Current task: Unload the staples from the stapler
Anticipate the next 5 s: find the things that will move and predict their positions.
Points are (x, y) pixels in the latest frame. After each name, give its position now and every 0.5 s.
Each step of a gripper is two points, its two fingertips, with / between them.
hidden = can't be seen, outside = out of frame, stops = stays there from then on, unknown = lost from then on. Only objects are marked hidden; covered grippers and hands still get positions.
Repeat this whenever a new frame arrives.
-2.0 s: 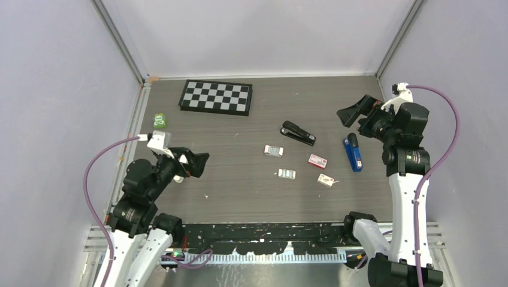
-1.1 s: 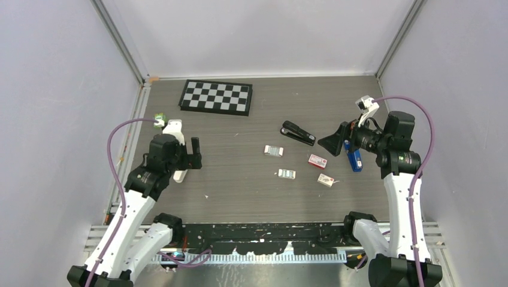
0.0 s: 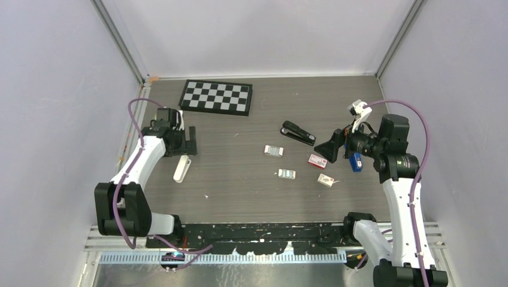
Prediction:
white stapler: (182, 169) (182, 169) (182, 169) (182, 169) (190, 166) (222, 172) (241, 174) (248, 174) (250, 183) stops
robot's left gripper: (172, 156)/(195, 153) (175, 157)/(195, 157) (177, 160)/(191, 159) (180, 162)/(190, 162) (185, 160)/(191, 159) (215, 159)/(221, 159) (234, 162)/(239, 164) (242, 162)/(246, 165) (240, 170)/(244, 170) (237, 179)/(241, 176) (240, 172)/(244, 171)
robot's right gripper: (315, 147)/(331, 136) (315, 148)/(331, 137) (314, 149)/(330, 137) (314, 149)/(330, 137) (314, 151)/(329, 138) (303, 158)/(313, 146) (279, 153)/(287, 143) (275, 165)/(281, 153) (273, 178)/(276, 161) (274, 200)/(271, 178) (257, 172)/(264, 159)

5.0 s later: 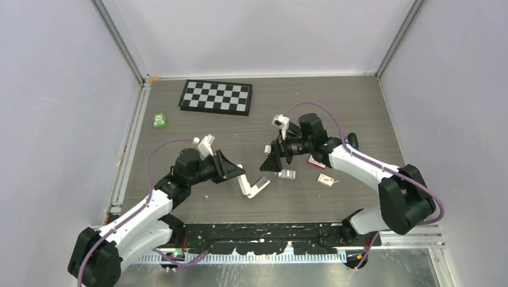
white stapler: (252, 184) (253, 186) (249, 184) (243, 187) (237, 186) (231, 176) (217, 163) (190, 146) (162, 153) (160, 155) (160, 156)
robot's left gripper: (240, 172)/(244, 171) (242, 174)/(246, 172) (238, 173)/(240, 169) (230, 178)/(232, 173) (227, 180)/(229, 174) (228, 172)/(230, 168) (210, 160)/(216, 158) (182, 136)/(189, 135) (154, 147)/(161, 145) (151, 150)/(164, 143) (164, 133)/(183, 123)
robot's right gripper: (260, 170)/(266, 158) (258, 181)/(263, 169) (255, 183)/(260, 179) (253, 187)/(257, 184) (255, 193)/(261, 188) (262, 189)/(263, 177) (279, 182)/(279, 164) (279, 182)/(279, 164) (279, 181)/(279, 164) (279, 182)/(279, 164) (284, 182)/(284, 162)

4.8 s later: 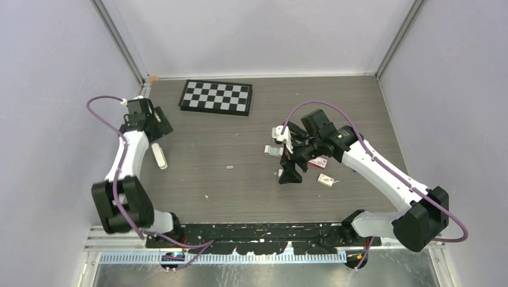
robot's left gripper: (150, 140)/(169, 130) (196, 143)/(210, 134) (225, 132)/(245, 142) (224, 156)/(238, 171) (229, 159)/(237, 171) (230, 164)/(234, 175) (231, 167)/(233, 173) stops
robot's right gripper: (280, 181)/(280, 164) (293, 181)/(292, 159) (299, 183)/(297, 160) stops

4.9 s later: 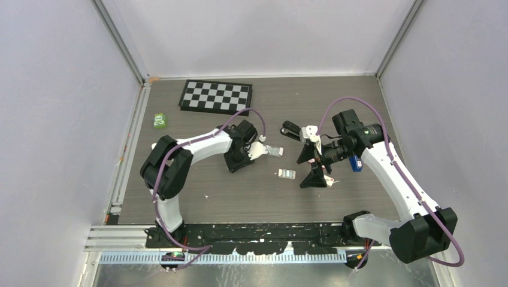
small silver staple strip: hidden hidden hidden hidden hidden hidden (264, 172) (267, 169) (273, 162) (277, 159) (278, 159)
robot's left gripper: (232, 166)/(234, 171) (232, 166)/(234, 171) (231, 165)/(233, 171) (228, 166)/(230, 172) (229, 168)/(230, 171) (230, 169)/(231, 171) (252, 168)/(253, 170) (271, 168)/(272, 169) (275, 162)/(276, 163) (276, 158)/(276, 159) (278, 159)/(279, 160)
robot's right gripper: (300, 185)/(297, 162) (300, 185)/(297, 162) (300, 185)/(297, 163) (300, 186)/(297, 163) (301, 186)/(297, 163) (301, 186)/(298, 163) (294, 175)/(295, 156) (280, 150)/(283, 144) (279, 147)/(280, 144) (276, 153)/(276, 149) (275, 153)/(275, 150)

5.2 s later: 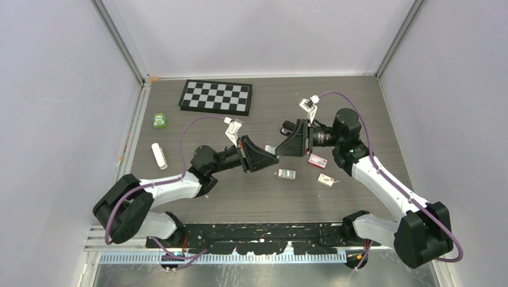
small silver staple strip: (279, 159) (279, 159) (279, 159) (279, 159) (279, 159) (284, 155) (292, 152) stops
robot's left gripper: (278, 159)/(278, 160) (278, 158)/(278, 159) (278, 158)/(278, 159) (279, 158)/(279, 159) (277, 157)/(278, 162) (256, 164)/(264, 172) (263, 169)/(270, 171) (277, 161)/(279, 162) (284, 161)/(285, 162) (284, 162)/(286, 163) (281, 165)/(283, 166)
robot's right gripper: (275, 152)/(275, 150) (275, 154)/(275, 152) (275, 153)/(275, 152) (274, 153)/(274, 152) (275, 153)/(275, 152) (282, 149)/(283, 147) (292, 145)/(293, 143) stops

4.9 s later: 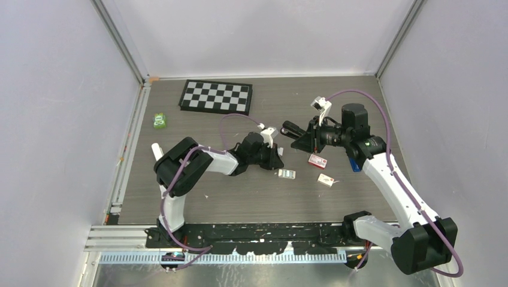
robot's left gripper: (282, 164)/(284, 165) (279, 169)/(280, 170) (271, 167)/(273, 168) (247, 162)/(250, 163) (233, 171)/(235, 172) stops
robot's right gripper: (292, 144)/(294, 143) (291, 145)/(293, 144) (284, 154)/(286, 153) (280, 164)/(282, 162) (283, 168)/(285, 166) (281, 166)/(283, 164) (280, 168)/(282, 167) stops

